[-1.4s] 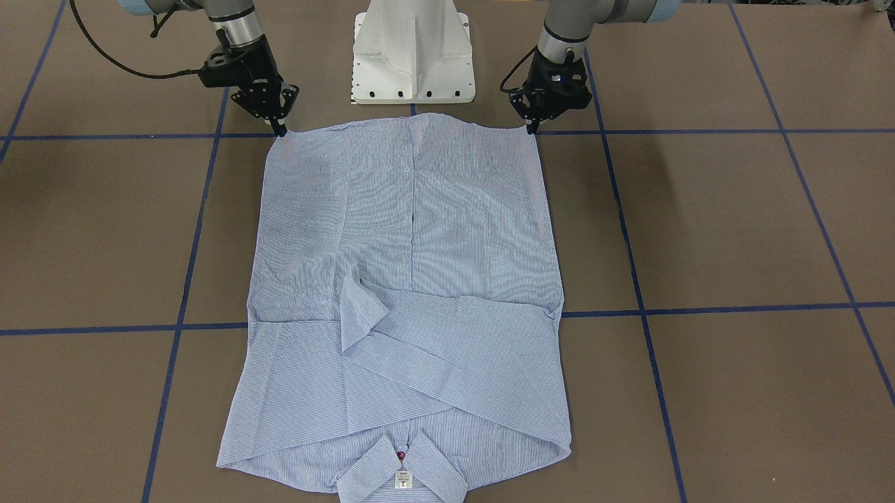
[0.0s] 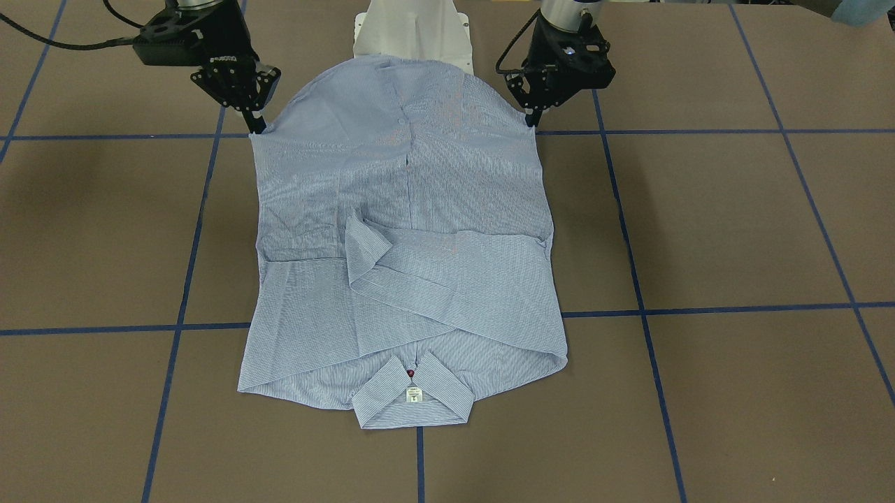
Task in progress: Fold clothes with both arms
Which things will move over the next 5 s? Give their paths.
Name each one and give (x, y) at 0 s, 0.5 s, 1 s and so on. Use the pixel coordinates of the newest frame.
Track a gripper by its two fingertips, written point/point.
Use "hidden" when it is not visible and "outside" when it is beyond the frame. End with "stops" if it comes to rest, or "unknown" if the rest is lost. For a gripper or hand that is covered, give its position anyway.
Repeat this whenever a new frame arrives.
light blue striped shirt: (404, 243) (404, 268) (404, 292) (405, 306) stops
robot's left gripper: (531, 128)/(531, 128) (552, 189)/(552, 189) (569, 241)/(568, 241) (572, 320)/(571, 320) (569, 338)/(569, 338) (588, 327)/(561, 323) (590, 262)/(542, 249) (569, 236)/(526, 225) (557, 233)/(526, 225) (553, 230)/(523, 222) (550, 229)/(525, 223)
robot's right gripper: (260, 133)/(259, 133) (233, 214)/(232, 214) (228, 258)/(226, 258) (228, 329)/(227, 329) (236, 343)/(235, 343) (253, 339)/(227, 336) (243, 333)/(184, 333) (237, 333)/(178, 333) stops

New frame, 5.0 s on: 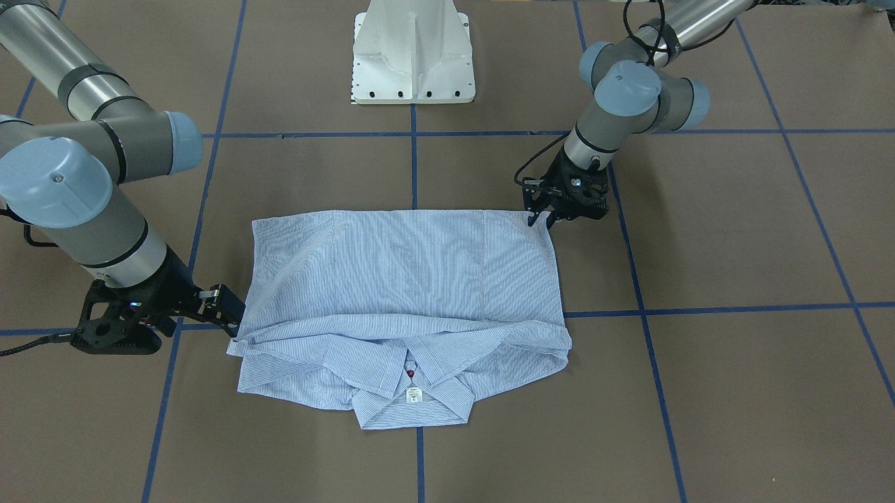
light blue striped shirt: (406, 307) (423, 317) (441, 327) (459, 337) (469, 348) stops
robot's left gripper: (548, 229)/(527, 223) (544, 225)/(544, 225) (594, 255)/(593, 255) (639, 360)/(638, 360) (639, 430)/(636, 430) (660, 399)/(611, 394) (667, 384)/(612, 378) (670, 379)/(616, 374) stops
robot's right gripper: (234, 332)/(176, 332) (234, 331)/(175, 331) (234, 332)/(176, 332) (235, 331)/(177, 331) (241, 328)/(183, 328) (308, 307)/(255, 301) (343, 278)/(302, 263) (345, 266)/(314, 249) (346, 260)/(323, 247) (343, 260)/(324, 249) (335, 259)/(328, 256)

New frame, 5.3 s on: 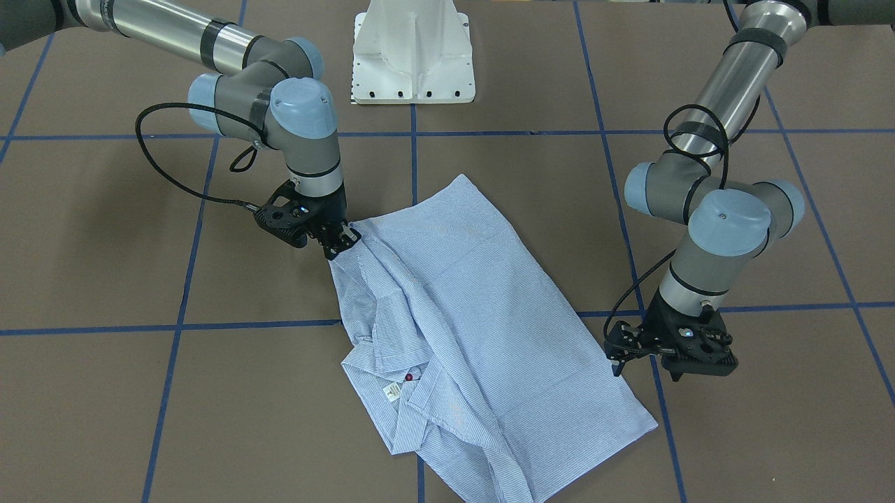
light blue striped shirt: (471, 351) (471, 351) (471, 351) (471, 351) (471, 351) (471, 351) (471, 350) (470, 344) (464, 328) (459, 313) (454, 300)
robot's left gripper: (671, 378)/(617, 373) (669, 377)/(615, 372) (667, 377)/(613, 371) (668, 376)/(614, 371) (671, 375)/(617, 370) (671, 375)/(617, 370) (671, 375)/(617, 370) (668, 374)/(614, 368) (638, 333)/(588, 326) (566, 227)/(524, 218) (541, 172)/(503, 166)
robot's right gripper: (332, 257)/(332, 257) (328, 238)/(328, 238) (327, 245)/(325, 244) (342, 264)/(317, 252) (340, 267)/(320, 256) (341, 270)/(321, 258) (341, 265)/(331, 259) (346, 242)/(345, 242) (366, 178)/(365, 178) (373, 165)/(372, 164) (372, 165)/(371, 164)

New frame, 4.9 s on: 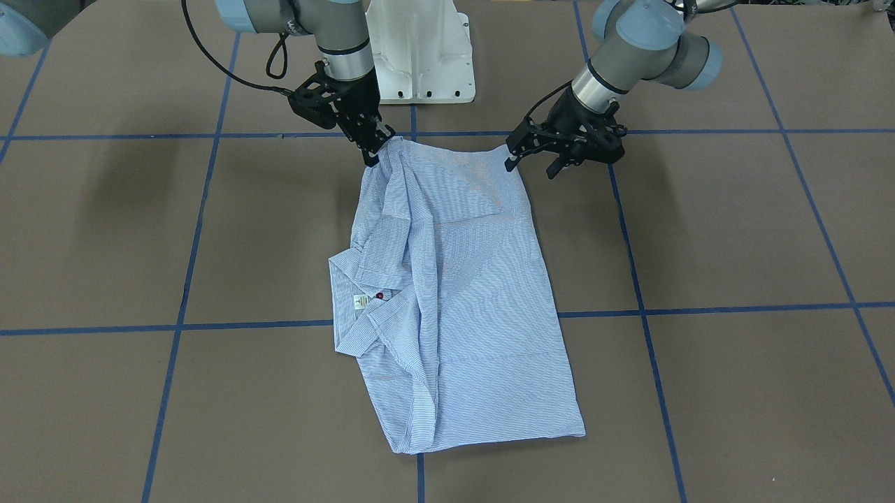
light blue striped shirt: (454, 300) (454, 300) (454, 300) (454, 300) (453, 299) (452, 298) (446, 288) (431, 264) (416, 240) (406, 233) (408, 264)
robot's left gripper: (546, 178)/(508, 171) (532, 165)/(496, 162) (524, 156)/(488, 153) (518, 156)/(489, 153) (507, 156)/(493, 155) (501, 156)/(497, 155) (495, 147)/(494, 147) (481, 98)/(481, 98) (477, 91)/(477, 91) (482, 181)/(481, 181) (482, 282)/(481, 282)
robot's right gripper: (372, 165)/(372, 164) (372, 165)/(371, 164) (372, 164)/(371, 164) (372, 164)/(371, 163) (372, 163)/(371, 163) (372, 163)/(371, 163) (360, 145)/(359, 145) (349, 82)/(348, 82) (337, 93)/(336, 93) (333, 165)/(332, 164) (337, 261)/(336, 261)

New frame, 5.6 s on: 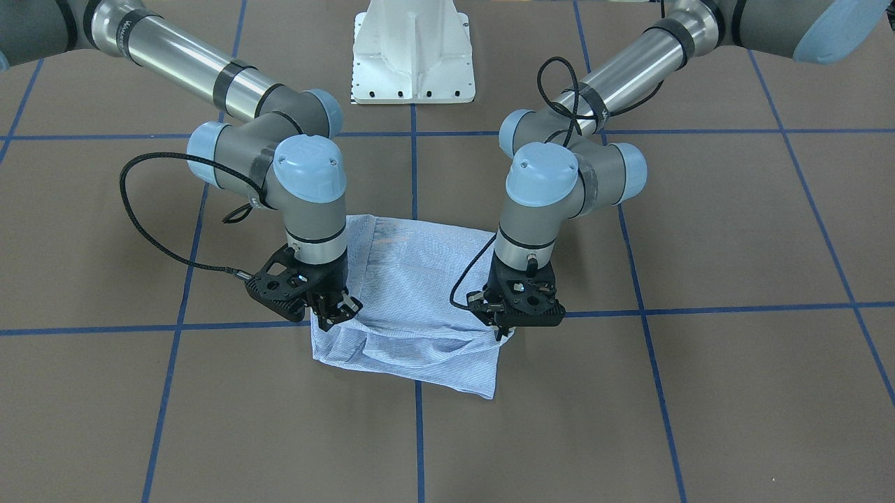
robot's left gripper: (500, 337)/(499, 337) (527, 337)/(498, 335) (626, 277)/(567, 262) (805, 255)/(735, 235) outside/(866, 193) outside outside stops
robot's right gripper: (328, 327)/(327, 326) (316, 338)/(296, 329) (231, 323)/(168, 313) (40, 295)/outside outside outside outside stops

